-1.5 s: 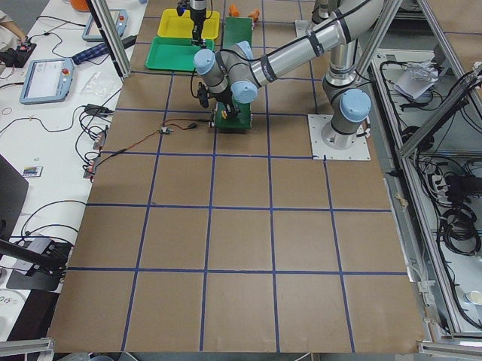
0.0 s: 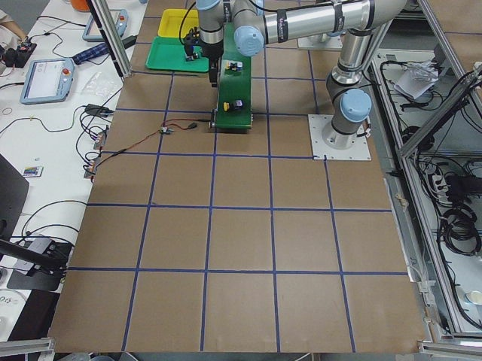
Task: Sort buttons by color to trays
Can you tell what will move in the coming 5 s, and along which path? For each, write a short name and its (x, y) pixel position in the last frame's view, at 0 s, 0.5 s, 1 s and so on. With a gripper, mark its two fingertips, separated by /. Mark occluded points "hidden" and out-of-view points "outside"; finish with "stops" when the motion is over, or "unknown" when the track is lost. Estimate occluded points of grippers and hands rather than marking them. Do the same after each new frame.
yellow push button: (234, 66) (234, 64) (234, 62) (234, 60) (235, 58) (236, 56) (231, 47) hidden hidden hidden hidden
yellow push button: (233, 105) (233, 103) (233, 100) (233, 98) (233, 95) (233, 93) (233, 90) (233, 88) (233, 85) (234, 82) (234, 80)
robot's left gripper: (214, 88)/(215, 72) (216, 82)/(217, 67) (220, 78)/(220, 62) (228, 63)/(228, 49) (228, 63)/(227, 49) (227, 64)/(226, 50) stops
robot's right gripper: (214, 30)/(219, 20) (232, 31)/(235, 21) (233, 41)/(235, 31) (234, 54)/(234, 44) (235, 64)/(235, 53) (234, 62)/(234, 57) (228, 49)/(228, 45) (210, 21)/(211, 17) (201, 12)/(202, 9) (196, 15)/(197, 12) (193, 18)/(195, 11)

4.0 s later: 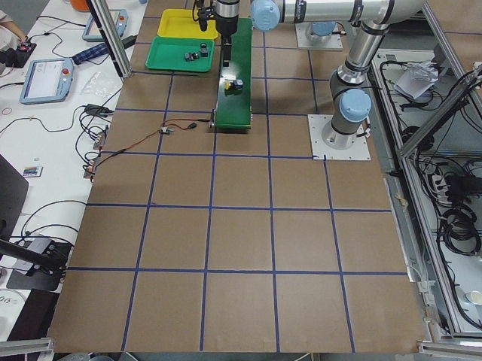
yellow push button: (233, 85) (234, 82) (234, 79) (234, 77) (234, 75) (234, 72) (235, 70) (235, 68) (235, 66) (235, 64) (231, 58)
robot's right gripper: (201, 13)/(202, 9) (195, 16)/(196, 12) (193, 17)/(195, 10) (198, 3)/outside (215, 5)/outside (229, 29)/(229, 18) (231, 49)/(231, 38) (233, 64)/(232, 53) (235, 69)/(233, 58) (235, 70)/(234, 60) (233, 64)/(233, 59)

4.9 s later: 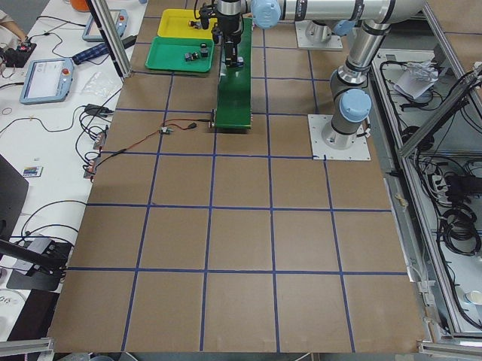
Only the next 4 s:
yellow push button: (235, 62) (220, 49) (206, 36) (191, 23) (192, 26) (192, 29) stops
robot's right gripper: (234, 66)/(234, 61) (220, 48)/(220, 43) (197, 26)/(198, 21) (189, 23)/(191, 18) (189, 22)/(191, 13) (204, 3)/outside outside (243, 0)/outside outside

